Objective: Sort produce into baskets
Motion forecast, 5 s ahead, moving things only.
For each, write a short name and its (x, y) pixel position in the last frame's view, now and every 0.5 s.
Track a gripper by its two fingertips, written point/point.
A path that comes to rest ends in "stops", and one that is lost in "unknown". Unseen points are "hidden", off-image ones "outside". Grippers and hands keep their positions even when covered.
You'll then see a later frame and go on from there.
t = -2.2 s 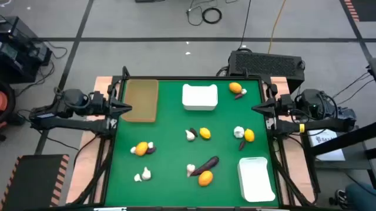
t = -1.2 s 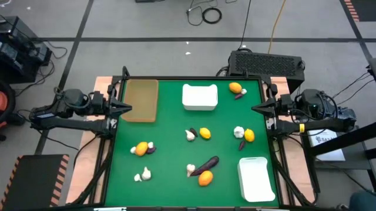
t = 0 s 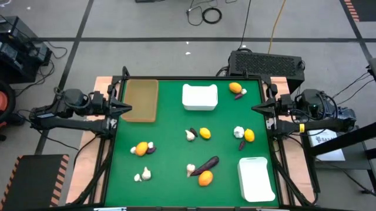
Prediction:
robot's left gripper: (133, 107)/(133, 109) (133, 107)/(133, 109) (134, 106)/(133, 108) (148, 109)/(148, 110) (162, 120)/(162, 122) (166, 125)/(166, 127) (173, 135)/(172, 137) (186, 141)/(184, 145) (186, 113)/(187, 123) (172, 104)/(174, 114) (161, 104)/(164, 114)
robot's right gripper: (250, 108)/(250, 108) (250, 108)/(250, 108) (250, 108)/(250, 108) (237, 109)/(237, 109) (216, 116)/(216, 116) (211, 123)/(211, 123) (202, 135)/(202, 135) (202, 137)/(202, 137) (203, 130)/(205, 123) (200, 127)/(204, 117) (205, 126)/(211, 118)

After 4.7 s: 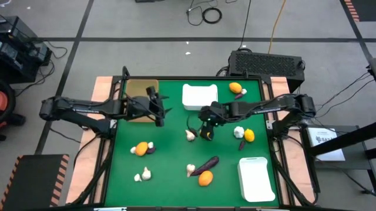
yellow lemon: (205, 133) (205, 133) (205, 133) (203, 129) (200, 118) (196, 106) (196, 92) (199, 90) (197, 96) stops
robot's left gripper: (170, 97)/(172, 107) (155, 105)/(159, 114) (150, 110)/(154, 119) (149, 109)/(154, 118) (150, 109)/(153, 118) (150, 102)/(155, 111) (149, 93)/(155, 102) (154, 94)/(158, 103) stops
robot's right gripper: (201, 127)/(204, 117) (204, 131)/(210, 123) (203, 133)/(209, 125) (202, 136)/(208, 127) (203, 136)/(208, 129) (198, 119)/(202, 113) (193, 93)/(198, 88) (195, 92)/(202, 86) (205, 87)/(212, 81) (227, 81)/(235, 76) (230, 85)/(236, 79)

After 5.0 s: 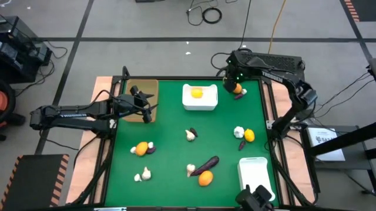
orange citrus fruit: (236, 88) (236, 88) (237, 89) (236, 88) (224, 82) (202, 87) (199, 92) (202, 100) hidden (203, 103) (203, 103)
robot's left gripper: (154, 96)/(158, 104) (154, 95)/(158, 104) (154, 95)/(159, 104) (154, 95)/(159, 104) (154, 95)/(158, 104) (154, 98)/(158, 107) (154, 98)/(158, 107) (154, 98)/(158, 107) (150, 102)/(155, 109) (151, 105)/(156, 112) (129, 90)/(138, 94)
robot's right gripper: (230, 85)/(236, 79) (232, 91)/(237, 84) (234, 92)/(239, 85) (234, 89)/(238, 84) (220, 82)/(225, 77) (200, 91)/(205, 85) (200, 93)/(206, 85) (201, 93)/(206, 85) (194, 112)/(198, 103) (164, 144)/(164, 132) (146, 153)/(145, 141)

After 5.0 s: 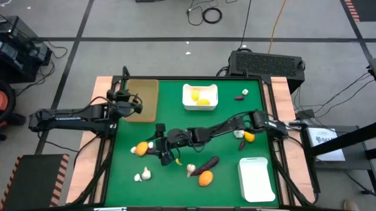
orange citrus fruit: (142, 149) (142, 149) (142, 149) (142, 149) (142, 149) (141, 149) (147, 142) (164, 128) (182, 113) (189, 96) (196, 87)
robot's left gripper: (129, 90)/(138, 94) (128, 88)/(137, 92) (129, 88)/(138, 93) (131, 88)/(140, 93) (131, 88)/(140, 92) (131, 88)/(140, 93) (131, 88)/(140, 93) (132, 88)/(140, 93) (135, 91)/(143, 96) (139, 95)/(146, 101) (139, 95)/(146, 101)
robot's right gripper: (146, 153)/(145, 141) (137, 152)/(135, 140) (140, 156)/(136, 141) (141, 155)/(137, 140) (142, 156)/(139, 142) (140, 154)/(138, 143) (140, 151)/(138, 140) (159, 141)/(156, 129) (183, 117)/(182, 107) (190, 99)/(193, 91) (196, 90)/(201, 82)

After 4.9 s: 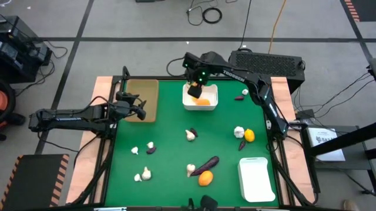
orange citrus fruit: (194, 86) (202, 91) (209, 95) (208, 96) (208, 96) (208, 96) (208, 96) (208, 96) (208, 96) hidden hidden
robot's left gripper: (139, 95)/(146, 101) (140, 96)/(147, 102) (140, 96)/(147, 102) (141, 96)/(147, 102) (143, 99)/(149, 105) (144, 99)/(150, 105) stops
robot's right gripper: (195, 91)/(200, 83) (198, 91)/(204, 82) (199, 100)/(205, 90) (194, 139)/(196, 126) (203, 167)/(201, 152) (205, 177)/(203, 162) (209, 187)/(202, 174) (210, 186)/(202, 174) (208, 185)/(202, 176) (204, 186)/(199, 177) (196, 145)/(191, 136)

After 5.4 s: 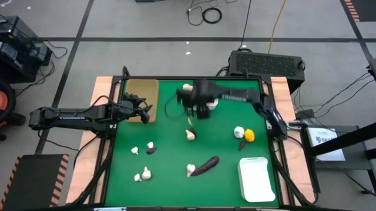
large orange citrus fruit: hidden (193, 88) (194, 86) (198, 91) stops
robot's right gripper: (202, 104)/(201, 95) (195, 89)/(198, 81) (193, 89)/(197, 79) (196, 92)/(200, 82) (207, 110)/(211, 100) (234, 122)/(242, 113) (248, 134)/(256, 126) (246, 139)/(254, 131) (246, 140)/(253, 132) (248, 139)/(254, 133) (244, 124)/(250, 117)

